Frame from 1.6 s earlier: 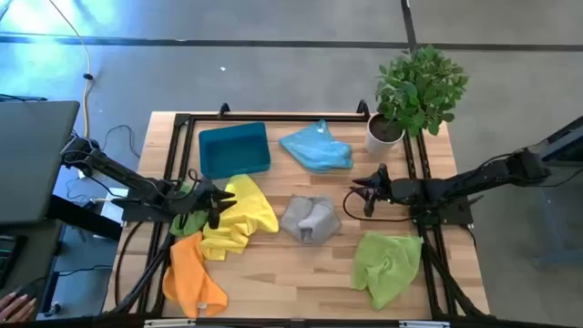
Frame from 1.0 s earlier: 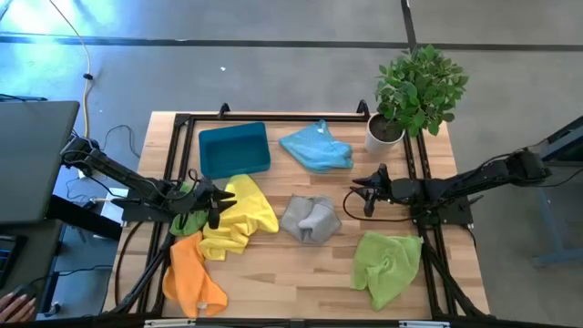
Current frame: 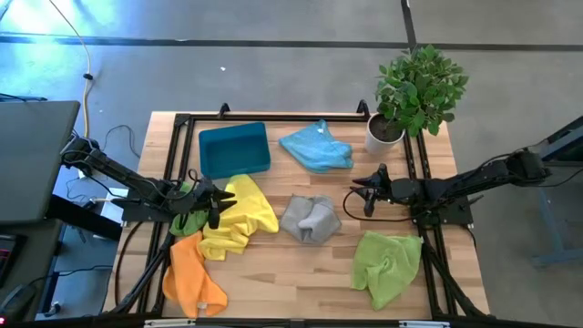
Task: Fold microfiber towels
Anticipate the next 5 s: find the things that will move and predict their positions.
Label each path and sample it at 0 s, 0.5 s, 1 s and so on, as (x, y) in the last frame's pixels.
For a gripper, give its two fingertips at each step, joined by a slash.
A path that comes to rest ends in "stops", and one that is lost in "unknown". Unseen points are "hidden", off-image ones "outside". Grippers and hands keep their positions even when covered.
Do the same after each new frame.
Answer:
robot's left gripper: (236, 197)/(237, 203) (236, 197)/(237, 203) (236, 197)/(237, 203) (236, 197)/(237, 203) (237, 196)/(239, 202) (238, 188)/(239, 193) (237, 185)/(238, 187) (232, 174)/(232, 176) (229, 169)/(228, 175) (254, 174)/(255, 180) (269, 190)/(271, 196)
robot's right gripper: (349, 187)/(352, 182) (349, 187)/(352, 182) (349, 187)/(352, 182) (349, 187)/(352, 182) (349, 187)/(352, 182) (349, 187)/(352, 182) (348, 181)/(350, 176) (351, 170)/(353, 166) (342, 161)/(344, 156) (329, 173)/(332, 168) (318, 193)/(322, 189)

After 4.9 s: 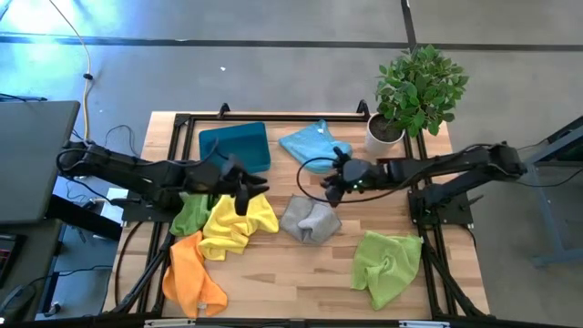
gray microfiber towel: (311, 219) (311, 219) (311, 219) (315, 219) (343, 214) (356, 211) (358, 211) (358, 212) (358, 212) (357, 212) (353, 213)
yellow microfiber towel: (237, 218) (237, 218) (237, 218) (237, 218) (237, 218) (234, 220) (223, 231) (205, 236) (225, 243) stops
robot's left gripper: (268, 184)/(270, 190) (270, 208)/(271, 214) (261, 221)/(261, 228) (260, 219)/(262, 226) (266, 218)/(268, 225) (254, 227)/(256, 233) (221, 248)/(223, 255) (198, 253)/(201, 260) (214, 271)/(215, 279) (221, 272)/(222, 280) (222, 271)/(223, 279)
robot's right gripper: (320, 187)/(323, 182) (310, 212)/(313, 207) (314, 226)/(317, 221) (326, 224)/(329, 219) (358, 221)/(362, 216) (376, 212)/(381, 207) (354, 210)/(359, 206) (338, 212)/(342, 208) (345, 209)/(350, 205) (354, 219)/(362, 212) (360, 223)/(367, 217)

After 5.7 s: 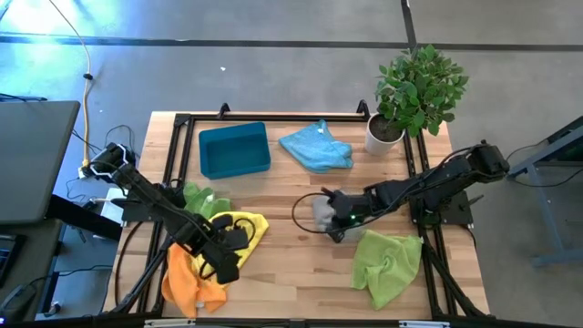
gray microfiber towel: (339, 217) (293, 222) (291, 221) (290, 220) (291, 216) (291, 213) (291, 215) (290, 221) (289, 226) (282, 231) (277, 233)
robot's left gripper: (242, 247)/(243, 255) (278, 223)/(280, 231) (283, 212)/(285, 220) (282, 216)/(284, 224) (277, 217)/(280, 225) (282, 213)/(285, 220) (283, 218)/(283, 218) (260, 239)/(260, 239) (255, 225)/(255, 225) (272, 219)/(272, 219) (276, 185)/(276, 185)
robot's right gripper: (326, 227)/(326, 227) (299, 211)/(299, 211) (299, 214)/(299, 214) (296, 207)/(296, 207) (296, 197)/(296, 197) (296, 196)/(296, 196) (296, 197)/(296, 196) (305, 221)/(306, 214) (304, 214)/(304, 206) (295, 207)/(295, 198) (294, 203)/(293, 194)

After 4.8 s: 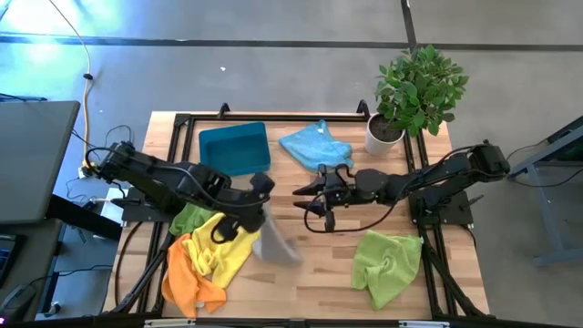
gray microfiber towel: (272, 238) (283, 225) (288, 217) (291, 212) (292, 207) (289, 205) (286, 203) (283, 200) stops
robot's left gripper: (266, 207)/(266, 207) (291, 193)/(291, 193) (295, 181)/(295, 181) (293, 174)/(293, 175) (285, 170)/(285, 170) (279, 176)/(279, 176) (279, 184)/(279, 184) (278, 175)/(278, 175) (279, 182)/(279, 182) stops
robot's right gripper: (294, 204)/(293, 194) (294, 202)/(293, 192) (294, 204)/(293, 194) (298, 216)/(297, 208) (305, 229)/(304, 220) (304, 226)/(304, 217) (301, 216)/(302, 207) (303, 220)/(304, 211) (297, 215)/(298, 206) (294, 206)/(295, 197) (295, 208)/(296, 200)

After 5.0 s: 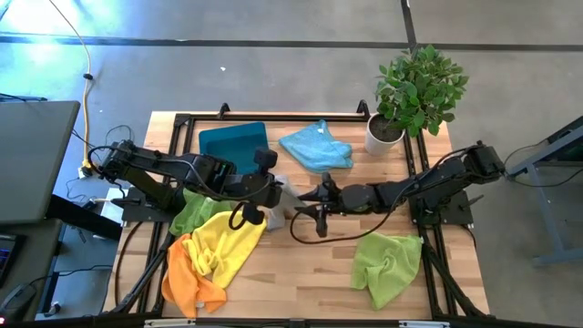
gray microfiber towel: (281, 201) (283, 200) (286, 202) (297, 210) (304, 209) (298, 194) (296, 180) (294, 202) (292, 219) stops
robot's left gripper: (282, 184)/(282, 184) (282, 176)/(282, 176) (281, 176)/(281, 176) (276, 201)/(276, 201) (268, 205)/(268, 205) (267, 176)/(267, 176) (265, 155)/(265, 155) (267, 231)/(267, 231) (265, 259)/(265, 259) (268, 237)/(268, 237) (262, 221)/(262, 221)
robot's right gripper: (295, 208)/(296, 200) (302, 214)/(304, 207) (303, 210)/(303, 210) (317, 205)/(317, 205) (332, 195)/(332, 195) (332, 170)/(332, 170) (334, 150)/(334, 150) (329, 218)/(329, 218) (328, 245)/(328, 245) (323, 229)/(323, 229) (321, 210)/(321, 210)

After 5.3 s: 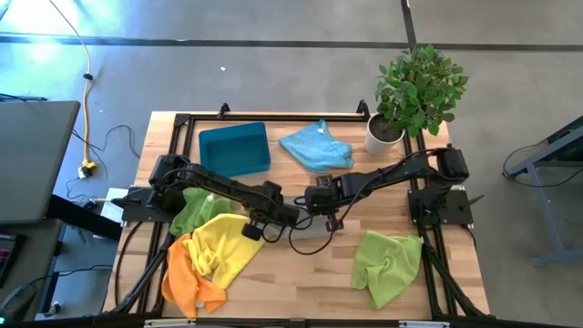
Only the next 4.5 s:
gray microfiber towel: (295, 217) (296, 216) (297, 215) (297, 215) (297, 215) (297, 214) (297, 213) (301, 211) (309, 208) (316, 206)
robot's left gripper: (262, 212)/(261, 212) (263, 206)/(262, 207) (263, 206)/(263, 206) (262, 204)/(262, 204) (261, 202)/(261, 202) (262, 198)/(261, 200) (253, 187)/(250, 196) (251, 212)/(249, 219) (243, 226)/(241, 233) (285, 206)/(283, 212)
robot's right gripper: (321, 207)/(321, 207) (322, 200)/(322, 197) (325, 204)/(325, 199) (325, 209)/(325, 204) (318, 210)/(318, 205) (319, 214)/(319, 209) (321, 211)/(321, 206) (333, 199)/(333, 194) stops

